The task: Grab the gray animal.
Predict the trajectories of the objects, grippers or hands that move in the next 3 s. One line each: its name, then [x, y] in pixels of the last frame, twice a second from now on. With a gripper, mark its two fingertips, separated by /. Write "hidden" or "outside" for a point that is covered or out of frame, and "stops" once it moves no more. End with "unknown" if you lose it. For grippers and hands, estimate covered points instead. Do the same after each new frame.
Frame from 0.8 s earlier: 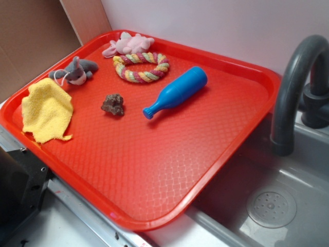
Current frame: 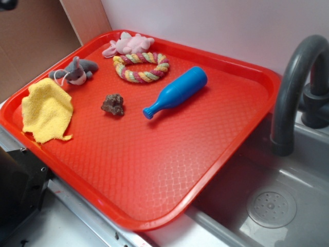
gray plush animal: [75, 72] [75, 72] [76, 72] [80, 72] [79, 74] [67, 66] [53, 34]
robot's right gripper: outside/[8, 8] [5, 28]/[45, 17] [34, 42]/[69, 34] [57, 69]/[89, 65] [79, 88]/[107, 84] [65, 76]/[85, 74] [53, 8]/[70, 7]

